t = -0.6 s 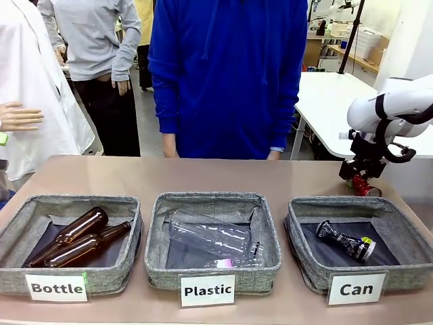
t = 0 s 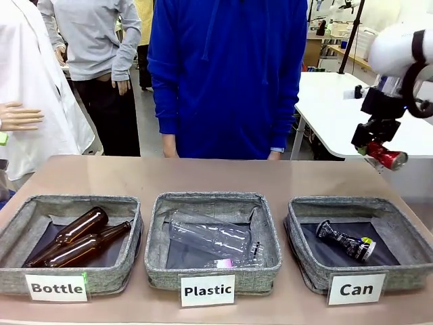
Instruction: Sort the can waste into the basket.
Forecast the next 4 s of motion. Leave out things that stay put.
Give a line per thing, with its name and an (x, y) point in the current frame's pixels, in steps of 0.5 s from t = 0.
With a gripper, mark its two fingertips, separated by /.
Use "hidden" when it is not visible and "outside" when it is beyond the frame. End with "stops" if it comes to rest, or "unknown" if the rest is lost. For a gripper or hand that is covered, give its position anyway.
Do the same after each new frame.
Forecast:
crushed red can: (384, 155) (381, 179) (382, 203) (376, 215) (375, 227) (376, 237) (372, 240) stops
robot's right gripper: (368, 156)/(359, 157) (356, 185)/(359, 193) (353, 210)/(362, 220) (347, 221)/(356, 233) (342, 223)/(355, 243) (342, 217)/(356, 244) (351, 209)/(359, 217) (372, 189)/(378, 167) (374, 167)/(385, 135)

